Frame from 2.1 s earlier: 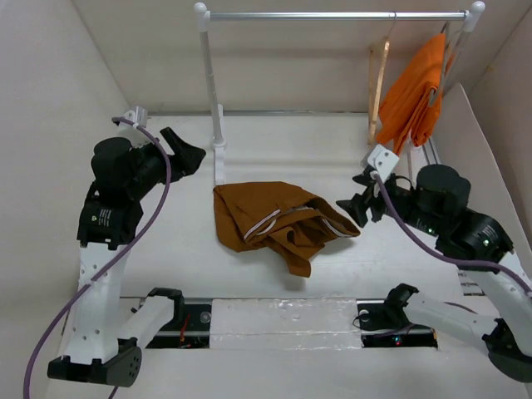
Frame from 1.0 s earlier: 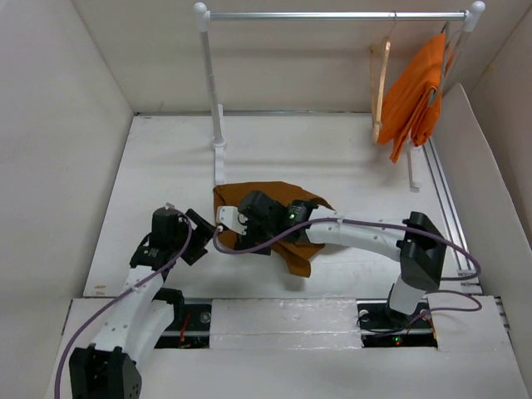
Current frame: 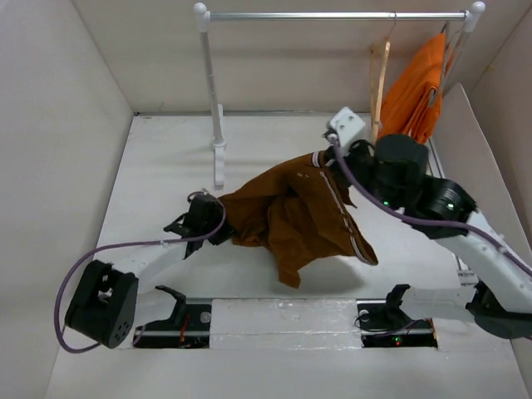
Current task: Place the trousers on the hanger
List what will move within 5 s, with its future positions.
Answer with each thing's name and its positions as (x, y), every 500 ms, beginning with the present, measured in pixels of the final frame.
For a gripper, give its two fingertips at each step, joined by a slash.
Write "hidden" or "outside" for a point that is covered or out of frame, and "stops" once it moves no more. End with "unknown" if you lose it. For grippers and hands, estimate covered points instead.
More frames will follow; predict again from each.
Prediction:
brown trousers: (299, 214) (273, 207) (258, 202) (243, 215) (230, 233) (233, 236) (239, 233) (273, 217) (292, 212) (297, 211) (297, 211)
robot's left gripper: (234, 232)/(236, 230) (130, 144)/(133, 142) (168, 152)/(171, 150) (109, 121)/(111, 118) (89, 201)/(109, 177) (170, 183)/(196, 170) (179, 186)/(206, 176) (176, 188)/(200, 179) (170, 201)/(197, 190) (190, 200)/(192, 199) (141, 228)/(156, 202)
robot's right gripper: (325, 149)/(325, 149) (395, 153)/(395, 153) (362, 155)/(362, 155) (365, 138)/(365, 138) (347, 265)/(360, 246) (325, 231)/(344, 221) (315, 220)/(319, 219) (396, 171)/(410, 176) (346, 217)/(346, 217) (307, 247)/(321, 233) (286, 234)/(297, 213)

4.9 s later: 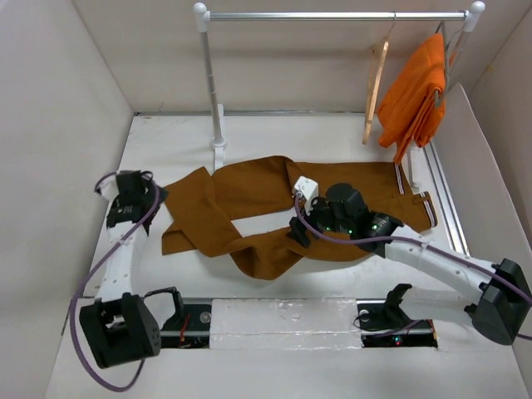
brown trousers: (297, 211) (297, 210) (296, 206) (293, 198) (293, 198) (293, 198) (291, 198) (289, 206) stops
robot's left gripper: (144, 219)/(162, 195) (164, 231)/(169, 221) (163, 212)/(164, 210) (143, 189)/(154, 173) (158, 177)/(168, 166) (170, 167)/(172, 166) (133, 144)/(135, 143) (134, 242)/(138, 223) (139, 208)/(152, 185) (164, 199)/(170, 187) (168, 196)/(171, 189)
robot's right gripper: (286, 234)/(298, 214) (294, 244)/(303, 222) (298, 247)/(308, 225) (297, 246)/(308, 225) (295, 249)/(306, 229) (293, 242)/(305, 222) (302, 242)/(313, 220) (310, 256)/(318, 231) (310, 245)/(310, 243) (308, 243)/(315, 228) (312, 240)/(320, 226)

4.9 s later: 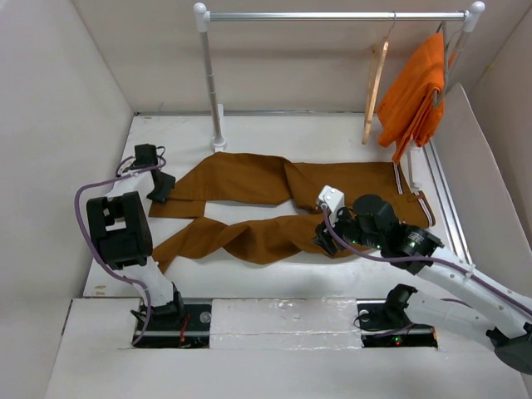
brown trousers: (288, 209) (290, 208) (296, 206) (277, 205) (286, 211) (288, 212) (289, 214) (286, 211) (284, 199) (284, 211) (284, 212)
robot's left gripper: (167, 198)/(171, 188) (170, 194)/(171, 192) (173, 92)/(175, 90) (134, 220)/(135, 216) (116, 200)/(119, 187) (152, 166)/(169, 150) (154, 189)/(167, 182) (155, 183)/(156, 181) (129, 127)/(130, 125) (133, 223)/(134, 221) (143, 171)/(150, 155)
robot's right gripper: (311, 240)/(320, 225) (313, 241)/(322, 226) (311, 237)/(321, 222) (313, 235)/(323, 220) (314, 235)/(324, 221) (308, 240)/(317, 226) (308, 241)/(317, 226) (310, 239)/(319, 224) (311, 238)/(319, 223) (319, 238)/(327, 226) (352, 209)/(371, 204)

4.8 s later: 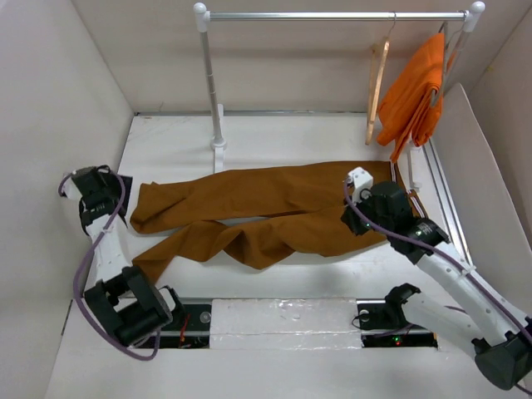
brown trousers: (284, 212) (284, 212) (291, 214) (301, 225) (303, 225) (303, 225) (303, 225) (303, 225) (302, 225) (299, 224) (296, 224)
robot's left gripper: (126, 195)/(130, 179) (211, 181)/(224, 173) (219, 202)/(234, 197) (216, 201)/(231, 197) (181, 192)/(200, 182) (178, 181)/(197, 171) (171, 190)/(190, 184) (192, 195)/(209, 194) (189, 195)/(200, 195) (157, 185)/(159, 184) (113, 200)/(123, 187)
robot's right gripper: (342, 217)/(343, 217) (400, 207)/(426, 220) (404, 221)/(412, 228) (441, 224)/(461, 246) (392, 204)/(392, 204) (321, 254)/(332, 238) (315, 249)/(325, 232) (313, 249)/(322, 231) (312, 248)/(322, 231) (312, 250)/(322, 232) (319, 238)/(324, 230)

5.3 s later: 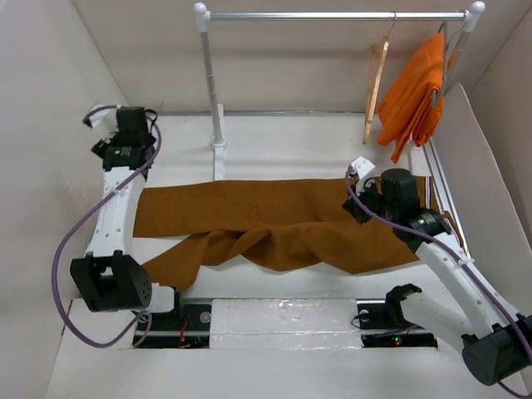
brown trousers: (294, 224) (294, 224) (294, 224) (294, 224) (295, 223) (296, 219) (299, 210) (299, 207) (298, 206) (294, 205) (291, 204)
robot's left gripper: (123, 161)/(140, 143) (217, 188)/(237, 183) (187, 183)/(207, 173) (161, 195)/(177, 181) (166, 190)/(168, 188) (168, 179)/(170, 177) (172, 153)/(176, 150) (163, 185)/(182, 172) (182, 238)/(196, 226) (183, 246)/(196, 234) (167, 213)/(179, 203)
robot's right gripper: (342, 205)/(342, 205) (386, 184)/(402, 183) (422, 193)/(437, 206) (438, 167)/(457, 177) (424, 179)/(430, 181) (433, 171)/(433, 171) (439, 158)/(442, 160) (391, 156)/(391, 156) (330, 198)/(334, 196) (335, 190)/(340, 186) (337, 190)/(343, 186)

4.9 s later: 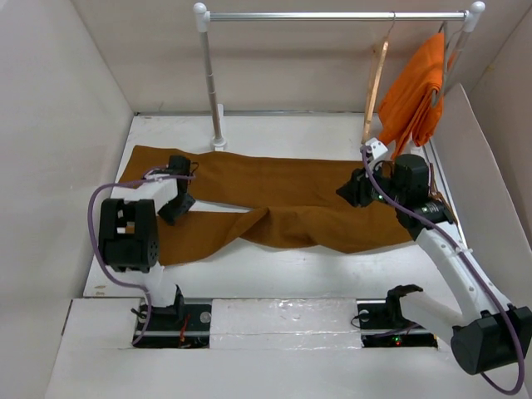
robot's left gripper: (171, 223)/(183, 212) (152, 200)/(165, 189) (135, 251)/(141, 236) (129, 265)/(134, 247) (128, 264)/(130, 251) (111, 211)/(112, 209) (124, 176)/(125, 173) (159, 171)/(160, 169) (157, 175)/(159, 173) (157, 175)/(158, 173) (141, 167)/(143, 165)
robot's right gripper: (336, 190)/(342, 186) (340, 190)/(342, 189) (335, 201)/(337, 199) (329, 207)/(334, 200) (327, 208)/(333, 200) (348, 199)/(362, 191) (402, 189)/(402, 189) (436, 187)/(454, 195) (439, 186)/(457, 192) (439, 193)/(439, 193) (462, 162)/(462, 162)

